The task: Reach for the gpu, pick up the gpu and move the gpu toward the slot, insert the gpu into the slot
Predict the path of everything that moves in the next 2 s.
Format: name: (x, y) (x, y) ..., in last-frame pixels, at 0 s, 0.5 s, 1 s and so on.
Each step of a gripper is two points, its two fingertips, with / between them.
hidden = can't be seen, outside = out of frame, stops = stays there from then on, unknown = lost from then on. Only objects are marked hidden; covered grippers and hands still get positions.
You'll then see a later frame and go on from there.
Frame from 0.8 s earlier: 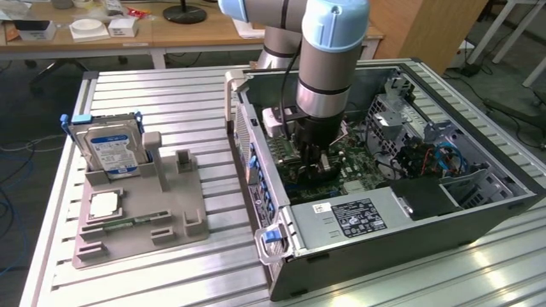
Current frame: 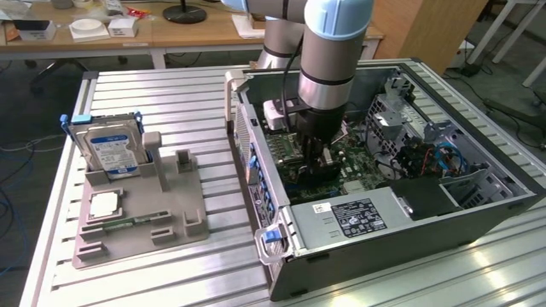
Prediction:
gripper: (307, 170)/(311, 179) (308, 166)/(312, 175) (309, 162)/(313, 172) (309, 160)/(314, 169) (311, 163)/(312, 166)

